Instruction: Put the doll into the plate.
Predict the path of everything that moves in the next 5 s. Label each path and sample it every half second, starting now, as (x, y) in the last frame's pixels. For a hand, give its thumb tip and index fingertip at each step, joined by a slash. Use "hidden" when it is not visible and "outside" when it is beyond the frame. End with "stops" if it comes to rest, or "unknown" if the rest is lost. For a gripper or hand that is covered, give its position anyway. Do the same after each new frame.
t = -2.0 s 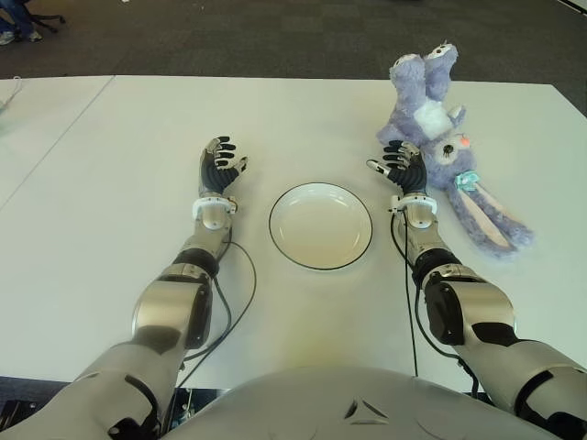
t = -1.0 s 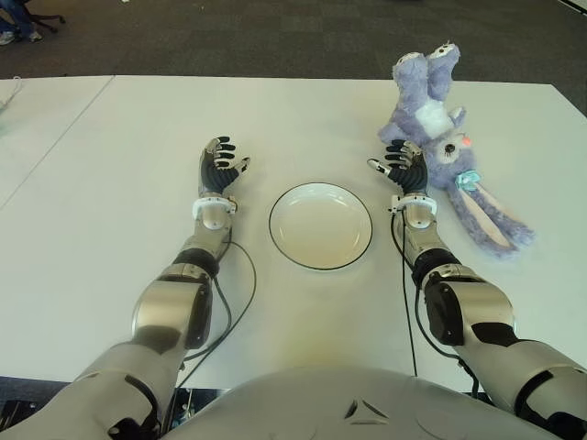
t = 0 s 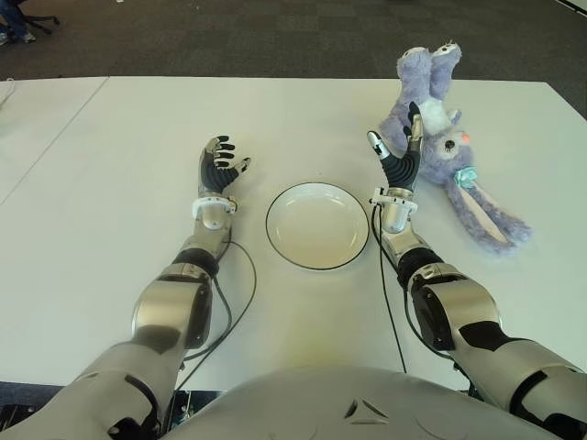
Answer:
right robot hand: (370, 132)/(412, 103) (371, 135)/(406, 93) (369, 131)/(402, 92) (359, 123)/(397, 88) (364, 112)/(404, 78) (373, 116)/(406, 86) (380, 118)/(406, 90) (392, 118)/(416, 88) (414, 116)/(435, 87) (429, 107)/(450, 78) (446, 94)/(470, 62)

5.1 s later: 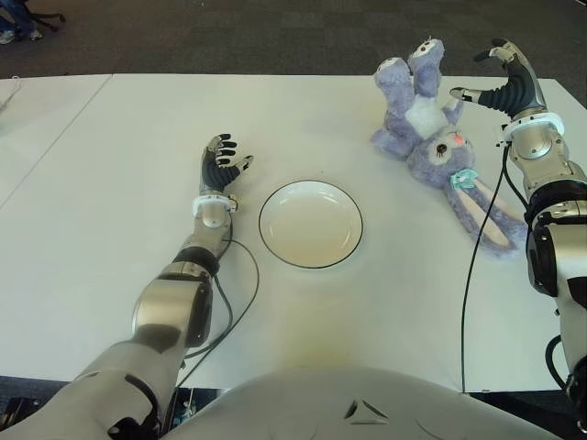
purple plush rabbit: (437, 146) (437, 146) (434, 148) (427, 150) (424, 150) (423, 150) (422, 149) (423, 147) (421, 142) (413, 126) (409, 99)
right robot hand: (450, 92)/(474, 59) (443, 118)/(460, 91) (426, 142)/(443, 117) (416, 151)/(426, 132) (416, 151)/(422, 133) (415, 150)/(420, 134) (413, 148)/(419, 133) (417, 145)/(422, 131) (416, 140)/(421, 125) (411, 130)/(413, 110) (414, 106)/(413, 84)

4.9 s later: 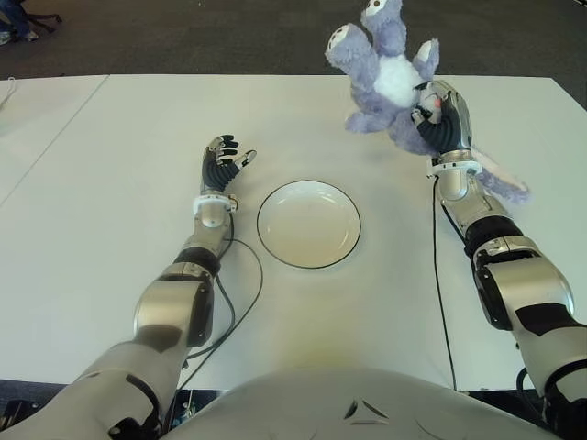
purple plush rabbit: (411, 103) (402, 84) (387, 79) (340, 133) (310, 169) stops
right robot hand: (415, 110)/(415, 88) (411, 91)/(409, 67) (398, 89)/(393, 64) (364, 118)/(352, 94) (337, 162)/(319, 145) (328, 199)/(312, 188) (327, 229)/(316, 223) (327, 234)/(318, 230) (332, 224)/(324, 221) (328, 217)/(323, 212) (325, 211)/(322, 203)

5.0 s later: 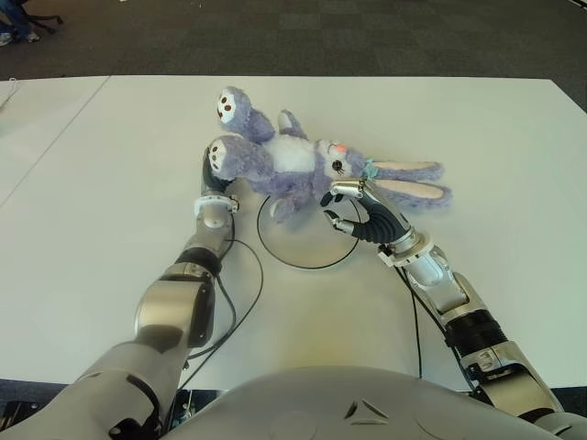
purple plush rabbit: (309, 166) (309, 166) (309, 166) (310, 164) (312, 157) (314, 153) stops
right robot hand: (325, 211)/(322, 203) (327, 219)/(319, 195) (329, 232)/(316, 177) (332, 229)/(320, 155) (338, 210)/(332, 135) (349, 189)/(348, 108) (361, 167)/(366, 77) (373, 144)/(383, 46) (371, 145)/(381, 58) (355, 166)/(362, 109) (351, 183)/(355, 137)

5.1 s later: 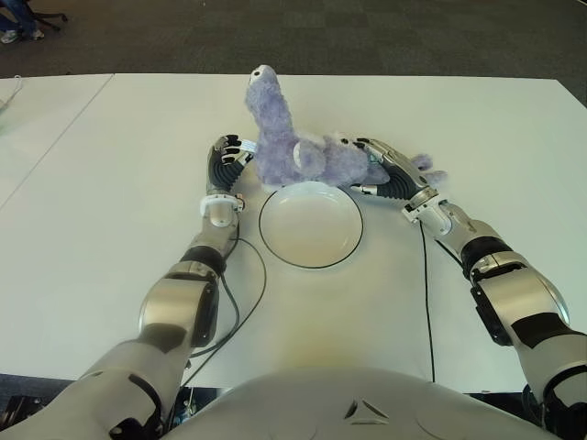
purple plush rabbit: (316, 153) (315, 153) (315, 153) (333, 138) (351, 133) (359, 131) (357, 122) (334, 123) (301, 132) (290, 156) (283, 184)
right robot hand: (350, 187)/(354, 142) (355, 185)/(360, 142) (370, 179)/(369, 140) (385, 166)/(385, 138) (393, 159)/(395, 135) (400, 154)/(400, 132) (398, 145)/(399, 121) (389, 144)/(386, 117) (377, 152)/(371, 123) (371, 172)/(363, 143) (366, 195)/(356, 168)

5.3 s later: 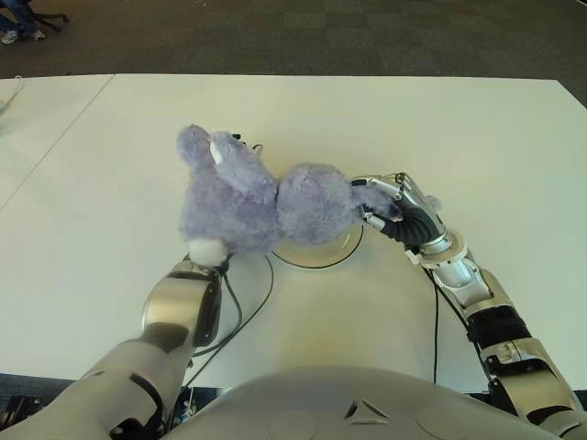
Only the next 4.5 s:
purple plush rabbit: (280, 201) (286, 203) (294, 204) (299, 204) (301, 203) (302, 203) (301, 206) stops
right robot hand: (362, 209)/(352, 182) (365, 212)/(355, 187) (366, 216)/(360, 192) (367, 217)/(363, 194) (367, 218)/(364, 195) (367, 218)/(364, 195) (364, 224)/(360, 189) (367, 226)/(357, 184) (372, 225)/(356, 183) (381, 216)/(360, 175)

